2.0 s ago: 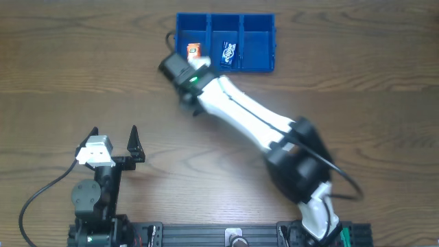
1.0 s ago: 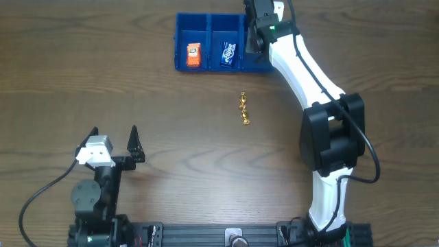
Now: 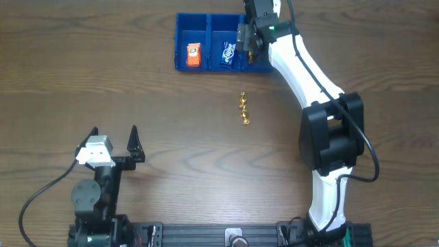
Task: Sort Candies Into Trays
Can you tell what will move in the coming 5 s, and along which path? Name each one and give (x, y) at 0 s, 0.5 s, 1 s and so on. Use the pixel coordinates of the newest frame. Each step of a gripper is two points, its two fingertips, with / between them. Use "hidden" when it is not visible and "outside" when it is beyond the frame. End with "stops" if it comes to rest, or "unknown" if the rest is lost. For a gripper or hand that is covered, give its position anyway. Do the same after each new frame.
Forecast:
robot's right gripper: (247, 36)/(278, 39) (223, 78)/(256, 75) (230, 110)/(260, 108) (226, 104)/(256, 104) (230, 113)/(258, 114) (232, 113)/(254, 114) (239, 115)/(246, 115) (243, 118)/(247, 118) (253, 55)/(257, 56) (257, 31)/(261, 31) (249, 39)/(274, 39)

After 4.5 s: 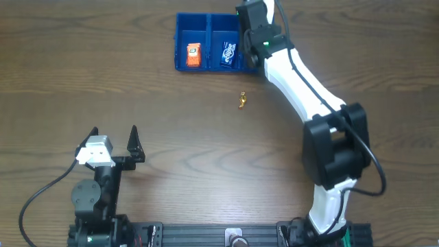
gold-wrapped candy: (243, 100) (243, 100) (243, 100) hidden hidden hidden hidden hidden hidden (261, 61) (261, 61)
robot's right gripper: (257, 31)/(261, 31) (249, 39)/(274, 39) (237, 71)/(269, 73) (230, 96)/(258, 98) (233, 99)/(253, 101) (239, 99)/(245, 100) (242, 90)/(247, 91) (266, 23)/(271, 24) (261, 40)/(267, 40) (248, 40)/(280, 41) (304, 18)/(347, 24)

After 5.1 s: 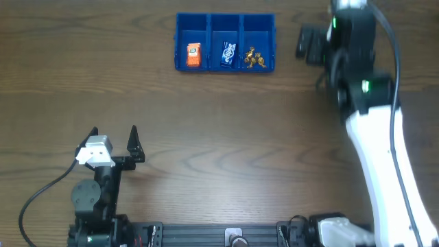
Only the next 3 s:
robot's right gripper: (306, 31)/(348, 36) (310, 102)/(350, 104) (305, 119)/(343, 118) (301, 125)/(339, 124) stops

